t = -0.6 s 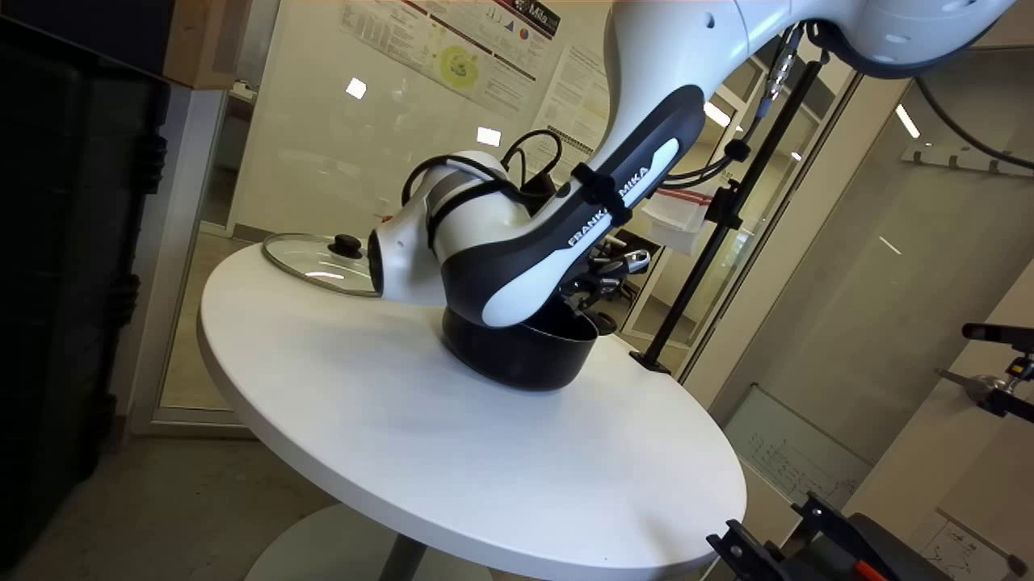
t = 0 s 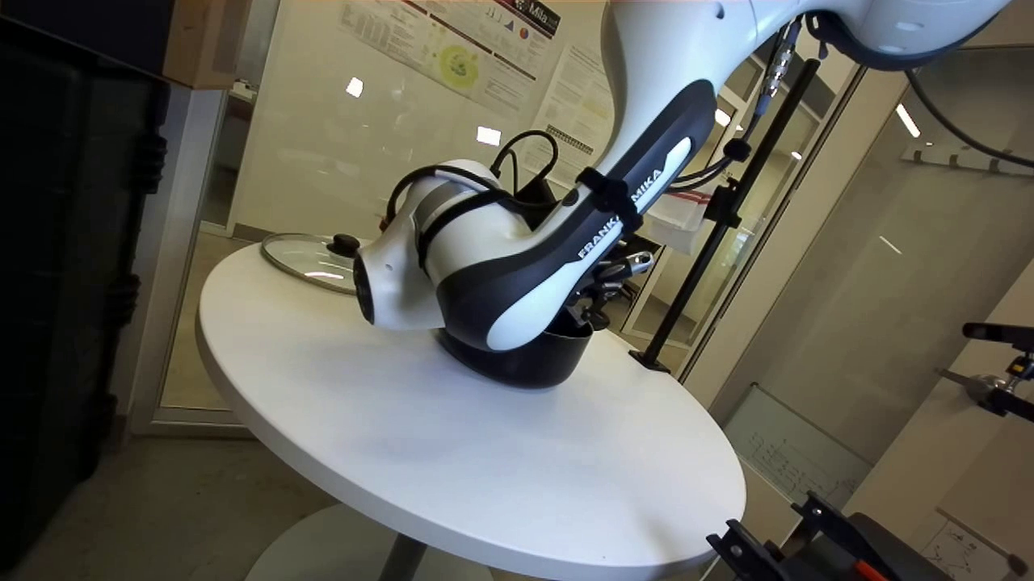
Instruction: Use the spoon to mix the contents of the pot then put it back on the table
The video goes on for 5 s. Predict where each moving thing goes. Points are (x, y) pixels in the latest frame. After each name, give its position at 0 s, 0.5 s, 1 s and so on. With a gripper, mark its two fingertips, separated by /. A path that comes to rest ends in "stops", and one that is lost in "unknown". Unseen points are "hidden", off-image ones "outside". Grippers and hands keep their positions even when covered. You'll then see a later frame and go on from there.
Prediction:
black serving spoon: (567, 292) (597, 305) (621, 314) (599, 293) hidden hidden hidden hidden hidden (595, 220) (635, 217)
gripper: (606, 266)/(614, 284) (650, 296)/(659, 312) (677, 294)/(684, 309) (661, 265)/(666, 281) (644, 225)/(649, 243) (648, 209)/(653, 227) (661, 199)/(667, 218) (668, 185)/(673, 205) (656, 199)/(662, 218) (665, 188)/(666, 206) (700, 222)/(698, 237)

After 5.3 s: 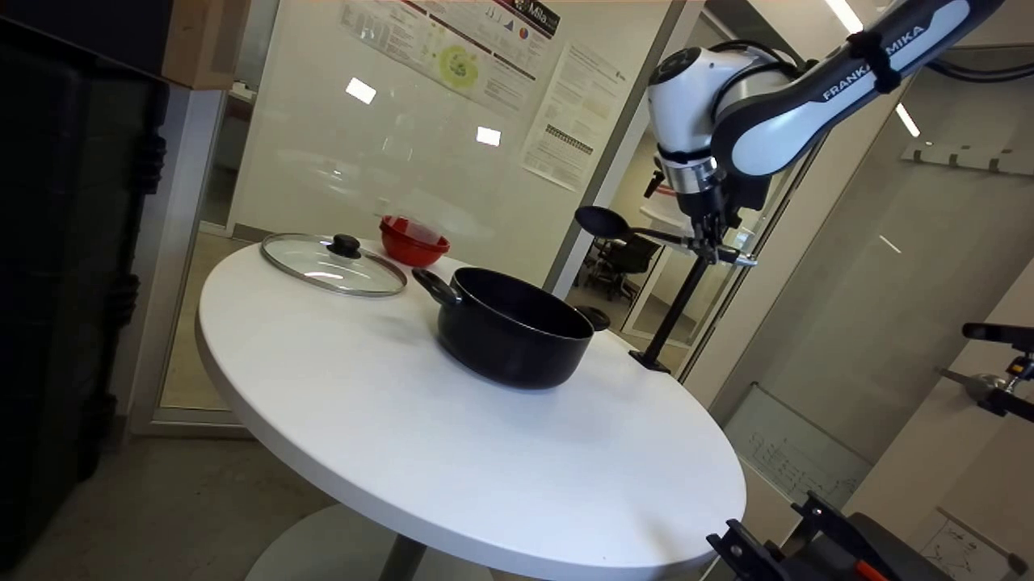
black serving spoon: (656, 236) (643, 271) (629, 307) (619, 342) (622, 371) stops
gripper: (716, 249)/(712, 261) (712, 285)/(704, 292) (678, 307)/(669, 310) (665, 347)/(657, 351) (667, 395)/(659, 397) (665, 400)/(656, 402) (650, 398)/(640, 403) (653, 381)/(634, 391) (668, 349)/(651, 360) (653, 312)/(638, 323) (626, 277)/(612, 287)

